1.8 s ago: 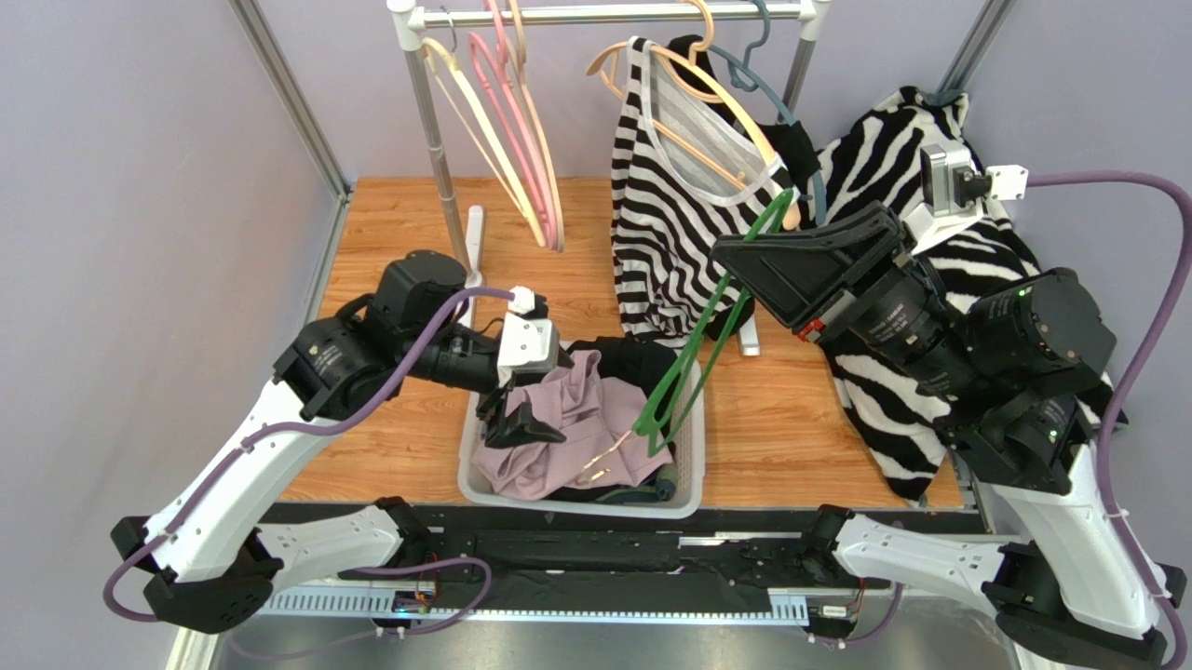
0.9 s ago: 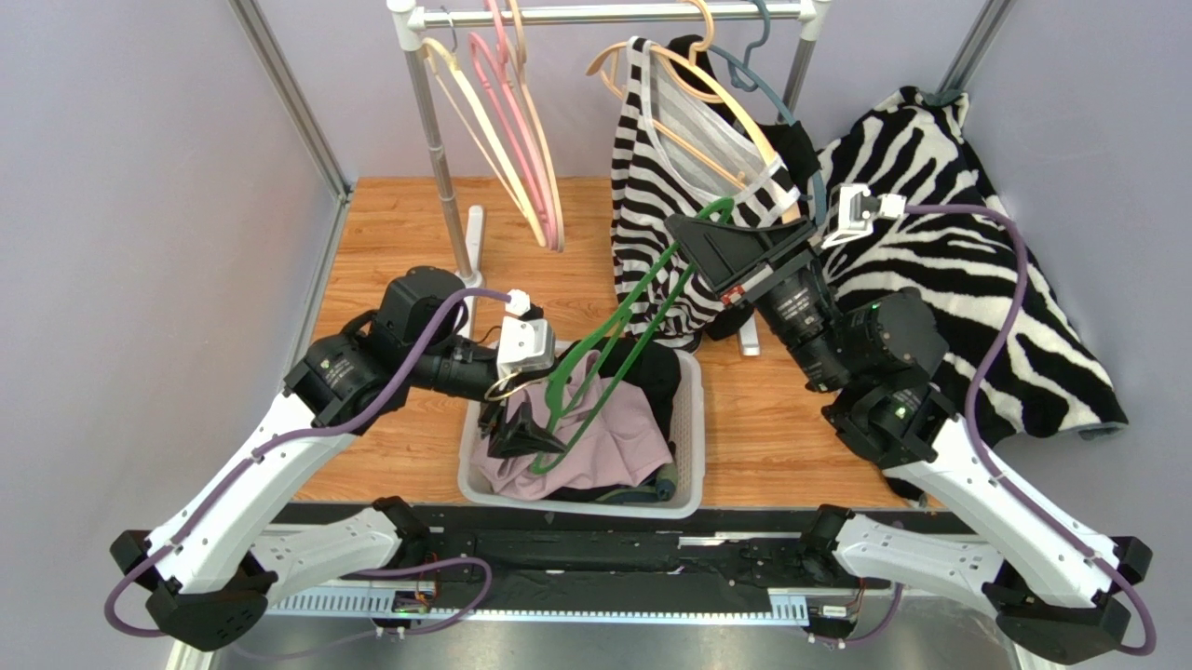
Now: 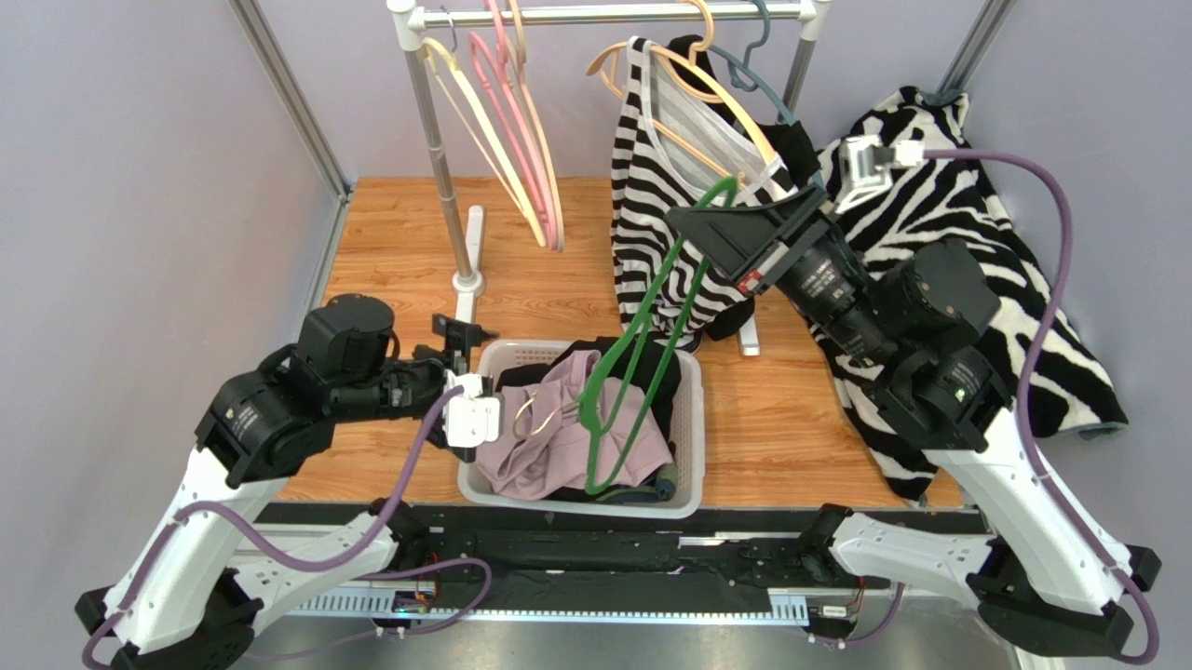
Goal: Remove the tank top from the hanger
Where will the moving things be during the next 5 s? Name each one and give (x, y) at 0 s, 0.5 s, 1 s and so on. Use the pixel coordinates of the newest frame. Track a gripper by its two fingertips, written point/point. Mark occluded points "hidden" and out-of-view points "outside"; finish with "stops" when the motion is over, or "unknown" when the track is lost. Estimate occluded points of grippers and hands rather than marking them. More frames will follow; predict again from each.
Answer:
green hanger: (646, 342) (661, 416) (649, 420) (628, 415) (616, 410) (622, 394) (633, 377) (628, 393) (627, 418) (631, 410) (636, 406)
robot's left gripper: (499, 339)/(496, 410) (430, 319)/(446, 362) (538, 369)/(528, 387) (594, 387)/(575, 400) (610, 393)/(593, 399) (598, 392)/(598, 392) (597, 358)/(597, 359) (560, 386)/(559, 387) (578, 398)/(577, 398) stops
robot's right gripper: (670, 210)/(671, 210) (624, 302)/(624, 302) (590, 316)/(591, 315) (559, 306)/(560, 306) (541, 302)/(542, 302) (538, 304)/(556, 303) (655, 337)/(684, 284) (720, 399)/(751, 322) (671, 421)/(680, 355) (677, 433)/(684, 378) (676, 408)/(676, 403)

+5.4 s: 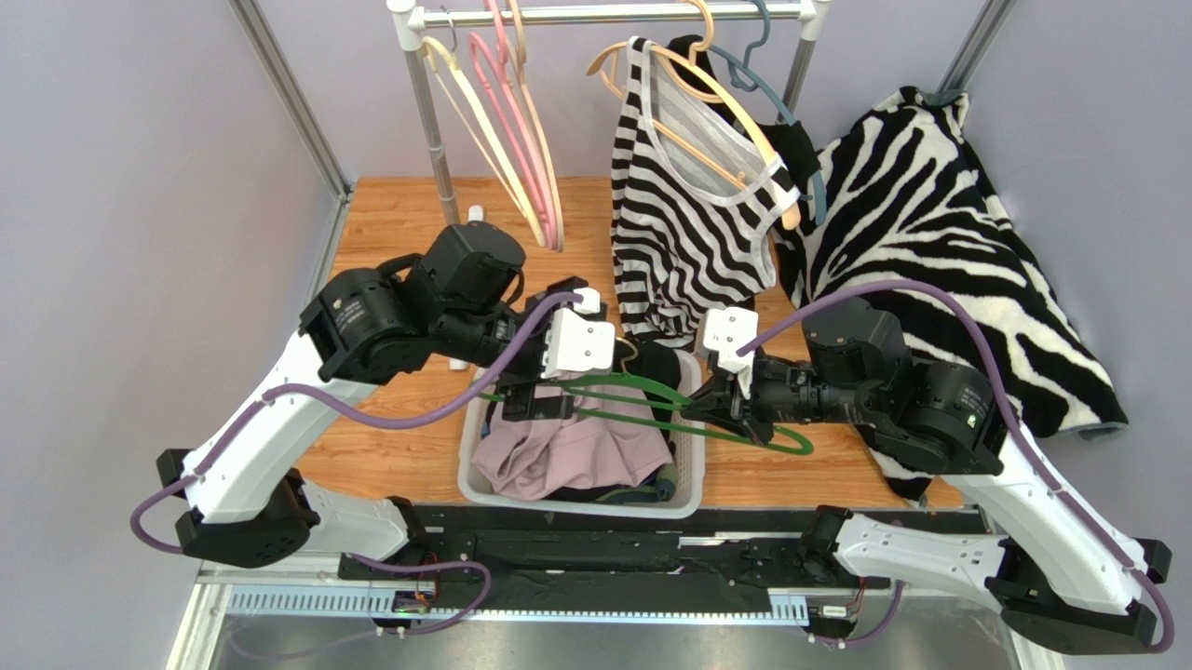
green hanger: (646, 408) (678, 382) (671, 278) (663, 319) (671, 276) (641, 186) (658, 146) (640, 129) (613, 119) (586, 119) (567, 136)
thin cream hanger: (484, 134) (484, 134) (486, 132) (461, 134) (449, 127) (446, 127) (489, 123) (478, 123) (464, 136) (446, 131) (466, 138)
pink hanger: (516, 130) (516, 130) (532, 103) (515, 125) (507, 123) (500, 123) (524, 116) (516, 123) (508, 123) (502, 123) (515, 128)
beige hanger: (534, 130) (534, 130) (553, 105) (529, 125) (516, 123) (511, 123) (538, 116) (531, 122) (523, 123) (525, 123) (534, 128)
robot's left gripper: (583, 339)/(575, 410) (531, 250)/(557, 323) (333, 91)/(426, 150) (367, 145)/(446, 201) (426, 168)/(490, 227) (491, 178)/(541, 242) (522, 278)/(550, 340) (529, 308)/(552, 364) (532, 313)/(553, 371) (536, 322)/(554, 380) (537, 322)/(555, 381)
robot's right gripper: (683, 410)/(683, 409) (716, 390)/(717, 389) (705, 287)/(706, 287) (685, 345)/(685, 345) (823, 288)/(823, 287) (649, 186)/(649, 186) (677, 148)/(678, 147) (645, 134)/(645, 134) (628, 120)/(628, 120) (598, 127)/(598, 127) (563, 140)/(564, 139)

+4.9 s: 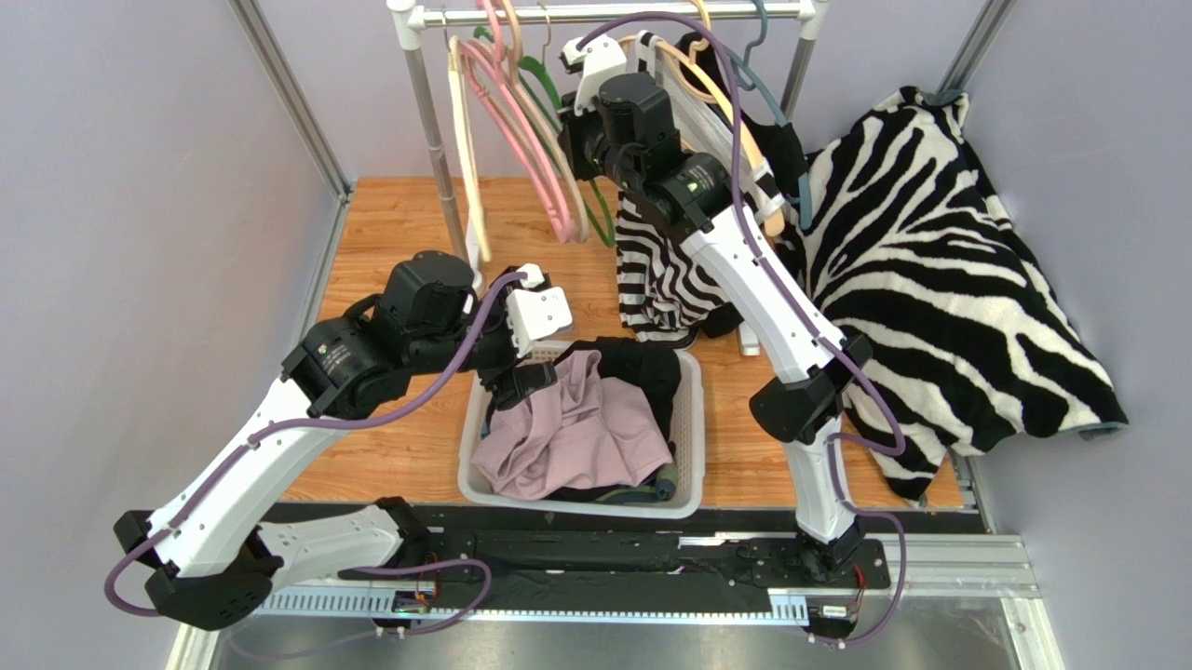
green hanger: (566, 134) (572, 141) (541, 140) stops
wide peach hanger: (700, 117) (702, 117) (693, 119) (692, 119) (692, 119) (689, 119) (687, 117) (693, 111) (699, 160) (746, 126) (672, 201)
black-and-white striped tank top: (689, 208) (689, 208) (687, 212) (687, 212) (687, 212) (683, 212) (677, 208) (675, 196) (686, 231) (691, 230) (641, 315)
thin cream hanger: (466, 138) (467, 138) (466, 134) (443, 133) (443, 130) (440, 129) (437, 127) (440, 127) (444, 130) stops
pink hanger: (520, 128) (499, 127) (490, 130) stops
beige hanger: (538, 128) (522, 127) (501, 130) (505, 129) (496, 126) (497, 128) (497, 126) (495, 125) (488, 125) (486, 127) (496, 129)
robot's left gripper: (537, 322)/(555, 381) (533, 319)/(553, 377) (531, 319)/(551, 378) (529, 321)/(549, 379) (527, 320)/(548, 379) (526, 320)/(547, 378) (524, 319)/(546, 376) (518, 316)/(541, 373) (517, 316)/(541, 373) (513, 313)/(538, 370) (489, 309)/(518, 371)
robot's right gripper: (567, 137)/(567, 137) (565, 151)/(614, 129) (665, 121)/(729, 101) (685, 157)/(743, 140) (716, 147)/(776, 131) (711, 175)/(746, 167) (713, 170)/(726, 166) (716, 149)/(729, 145) (749, 234)/(762, 226) (856, 240)/(869, 221) (784, 240)/(794, 224)

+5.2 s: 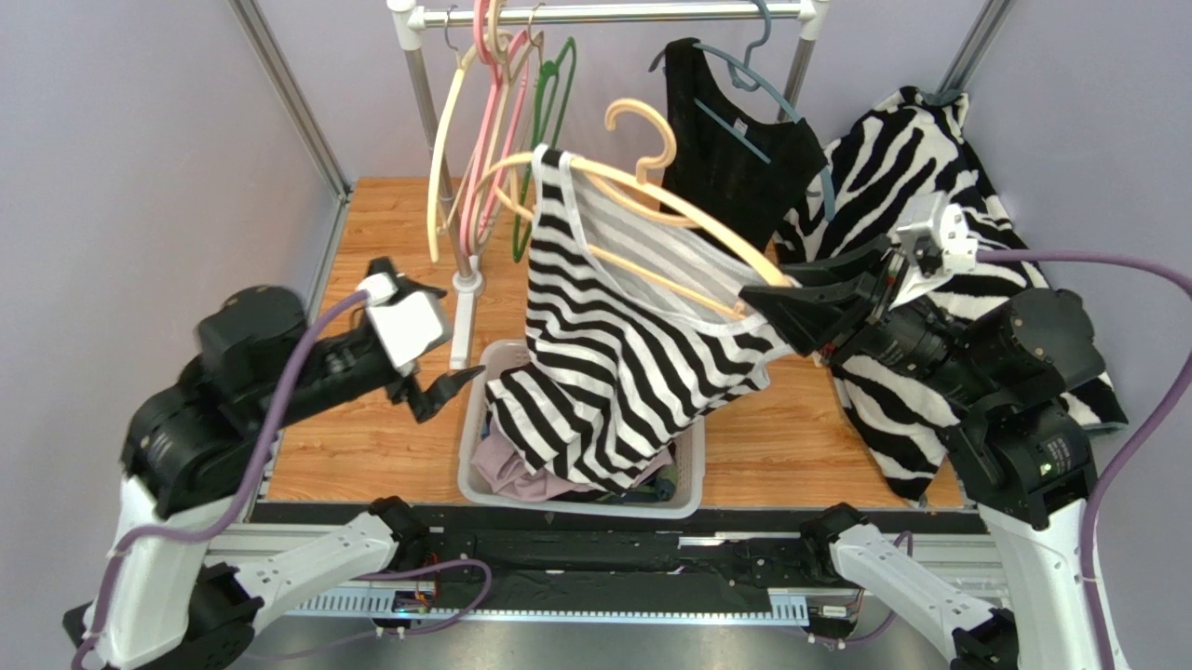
wide peach hanger: (644, 229) (649, 294) (656, 312) (660, 312) (666, 312) (670, 314) (669, 313) (670, 324) (683, 349) (699, 381) (694, 390)
black-and-white striped tank top: (622, 346) (628, 385) (631, 394) (632, 395) (634, 395) (635, 396) (634, 396) (632, 396) (632, 399) (640, 415) (647, 432)
robot's left gripper: (450, 296)/(486, 365) (505, 291)/(537, 354) (539, 284)/(563, 336) (583, 297)/(583, 297) (547, 285)/(547, 286) (568, 289)/(591, 332) (576, 273)/(598, 310) (590, 281)/(590, 281) (540, 268)/(540, 268) (539, 285)/(539, 285) (522, 311)/(552, 350)
robot's right gripper: (745, 286)/(754, 272) (759, 365)/(765, 348) (749, 366)/(755, 350) (744, 364)/(750, 350) (759, 372)/(767, 358) (756, 370)/(763, 355) (754, 368)/(760, 354) (752, 371)/(759, 356) (769, 397)/(777, 382) (802, 451)/(808, 433) (809, 436)/(817, 418)

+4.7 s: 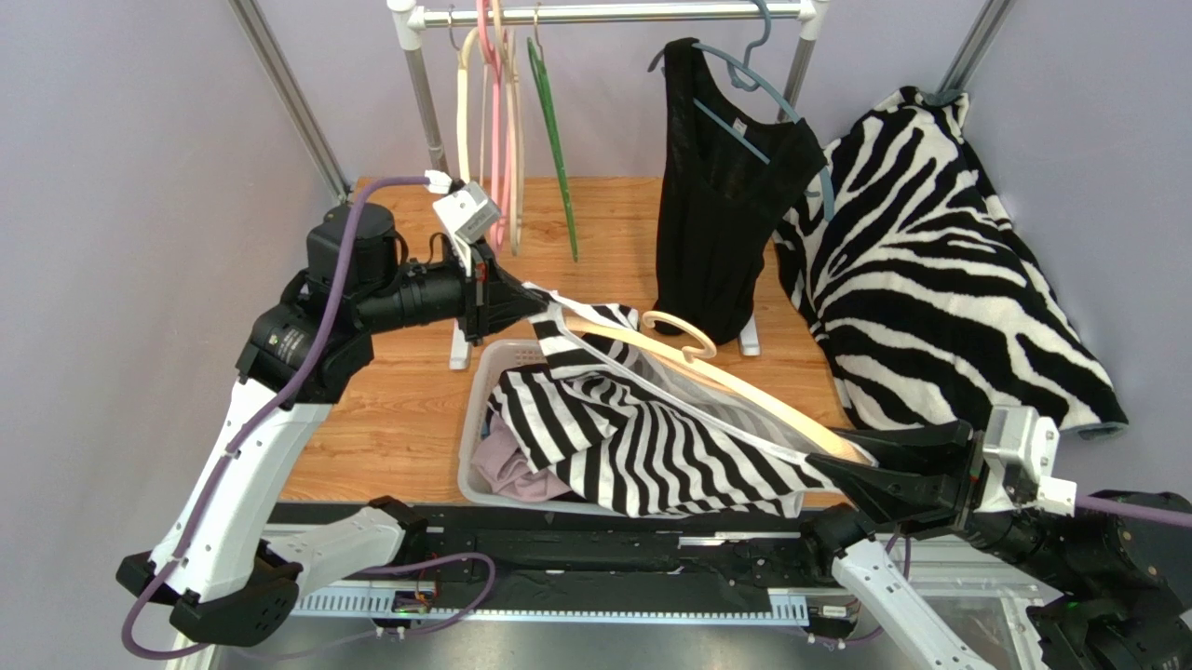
wide peach hanger: (704, 393) (682, 388) (649, 385) (636, 381) (628, 370) (624, 345) (621, 336) stops
black-and-white striped tank top: (644, 423) (647, 435) (642, 435) (639, 433) (637, 428) (633, 408) (631, 398) (627, 398) stops
robot's left gripper: (542, 299)/(542, 299) (511, 287)/(539, 339) (551, 328)/(536, 403) (572, 347)/(560, 400) (566, 362)/(566, 366) (553, 332)/(553, 338) (552, 330)/(553, 335) (547, 333)/(548, 339) stops
robot's right gripper: (812, 450)/(820, 432) (797, 424)/(804, 406) (760, 406)/(764, 388) (756, 410)/(760, 392) (740, 391)/(748, 354) (785, 368)/(818, 323) (772, 356)/(800, 326) (766, 325)/(774, 317) (742, 304)/(742, 303) (752, 323)/(781, 294) (764, 308)/(765, 307)

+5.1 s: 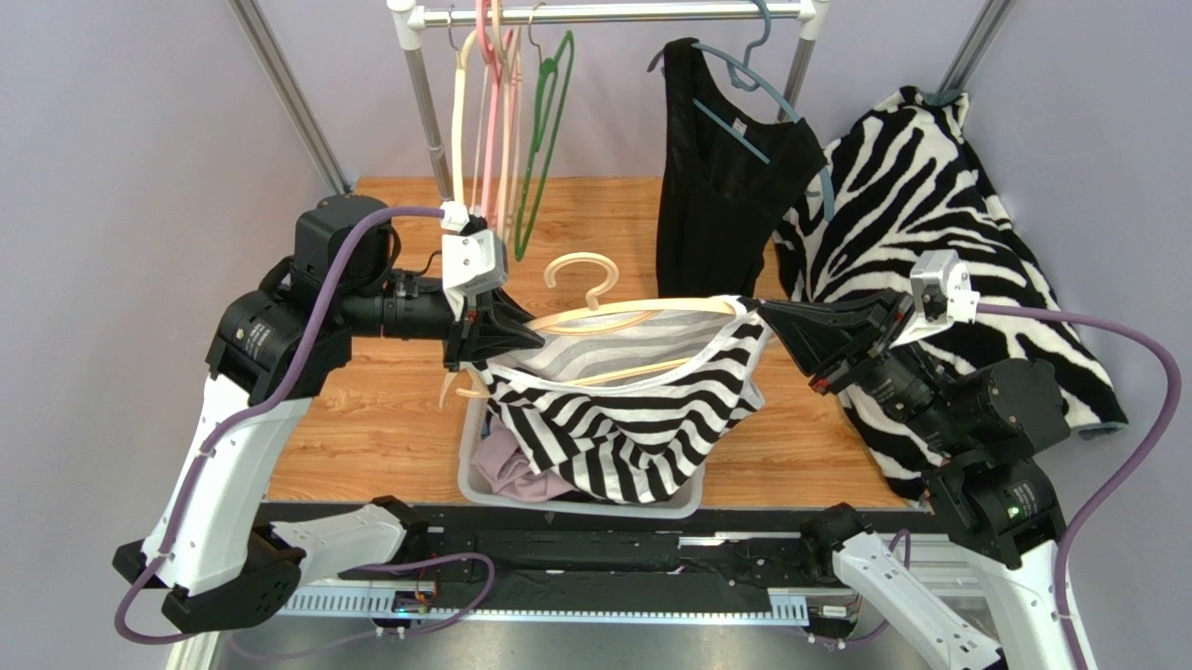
wide peach hanger: (613, 335) (614, 332) (622, 319) (625, 303) (623, 300) (622, 302) stops
black-and-white striped tank top: (620, 396) (604, 393) (589, 395) stops
robot's left gripper: (543, 335)/(544, 340) (544, 335)/(545, 340) (549, 319)/(550, 325) (547, 302)/(549, 307) (546, 302)/(548, 307) (540, 304)/(542, 310) (539, 312)/(541, 317) stops
robot's right gripper: (759, 303)/(759, 303) (683, 294)/(683, 294) (623, 327)/(648, 284) (575, 408)/(618, 319) (497, 429)/(527, 364) (481, 388)/(491, 367) (466, 373)/(466, 373) (466, 386)/(481, 358) (484, 374)/(484, 374) (490, 396)/(512, 362) (491, 398)/(511, 367)

